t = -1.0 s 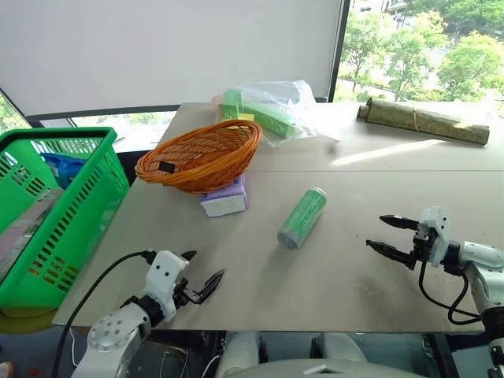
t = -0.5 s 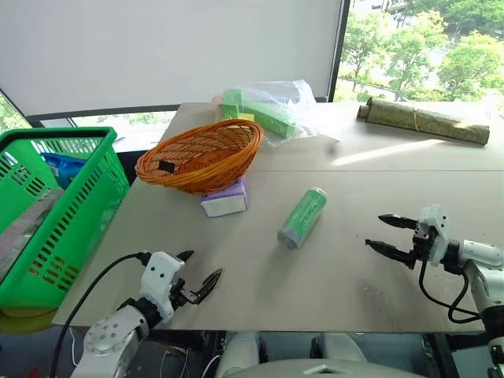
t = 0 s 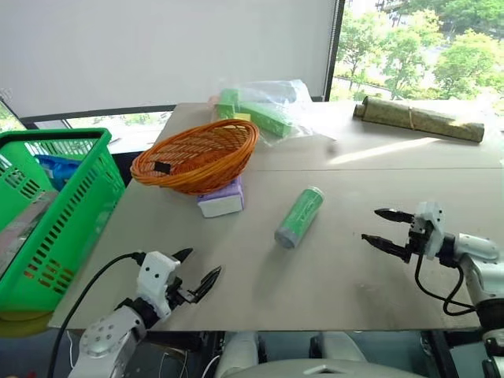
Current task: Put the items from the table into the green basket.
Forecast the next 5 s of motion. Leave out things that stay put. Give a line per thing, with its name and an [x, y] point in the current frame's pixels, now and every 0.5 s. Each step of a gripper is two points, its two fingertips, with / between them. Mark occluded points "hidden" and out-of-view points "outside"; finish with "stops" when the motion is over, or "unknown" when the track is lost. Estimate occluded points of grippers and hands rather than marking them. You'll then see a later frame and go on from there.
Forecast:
orange wicker basket: [196, 157] [200, 154] [209, 151] [220, 146] [246, 106] [380, 115] [392, 125] [396, 143] [396, 143] [387, 140] [403, 147]
purple tissue pack: [220, 193] [223, 191] [232, 187] [239, 184] [243, 182] [214, 185] [214, 187] [216, 187] [220, 185] [191, 148] [2, 146]
green cylindrical can: [299, 217] [302, 217] [309, 219] [315, 218] [319, 219] [295, 217] [294, 217] [295, 216] [295, 216] [288, 216] [300, 217]
left gripper: [193, 248]/[221, 266] [144, 224]/[185, 235] [134, 238]/[178, 253] [131, 231]/[178, 244] [165, 191]/[206, 206] [213, 169]/[245, 190] [208, 181]/[239, 198] [191, 191]/[225, 203] [200, 189]/[230, 202] [173, 151]/[202, 166] outside
right gripper: [374, 211]/[361, 235] [286, 128]/[278, 169] [236, 142]/[241, 181] [235, 153]/[239, 169] [261, 120]/[265, 135] [369, 129]/[371, 141] [363, 139]/[360, 159] [350, 154]/[340, 185] [346, 163]/[339, 197] [332, 142]/[327, 180] [306, 109]/[305, 146]

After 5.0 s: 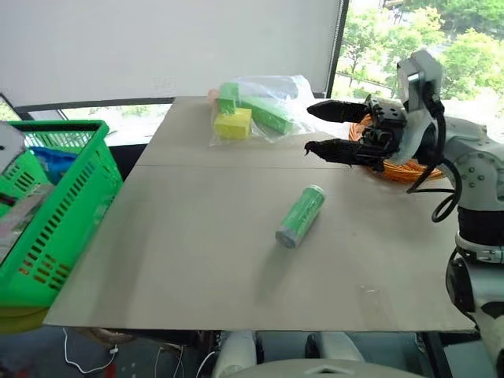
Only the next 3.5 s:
orange wicker basket: [403, 147] [399, 147] [385, 144] [372, 141] [365, 141] [370, 136] [400, 148] [404, 147]
purple tissue pack: [2, 146] [3, 173] [4, 203] [4, 232] [3, 234] hidden [49, 194] [39, 200]
green cylindrical can: [300, 217] [302, 218] [298, 220] [294, 221] [291, 219] [98, 91] [20, 196] hidden
left gripper: outside outside outside [273, 220]/[301, 230] [274, 220]/[295, 227] [80, 106]/[110, 115] outside [161, 165]/[197, 181]
right gripper: [306, 109]/[305, 146] [323, 132]/[319, 167] [349, 166]/[342, 199] [376, 201]/[365, 232] [367, 195]/[358, 226] [308, 133]/[306, 173] [296, 114]/[290, 154] [325, 149]/[313, 179]

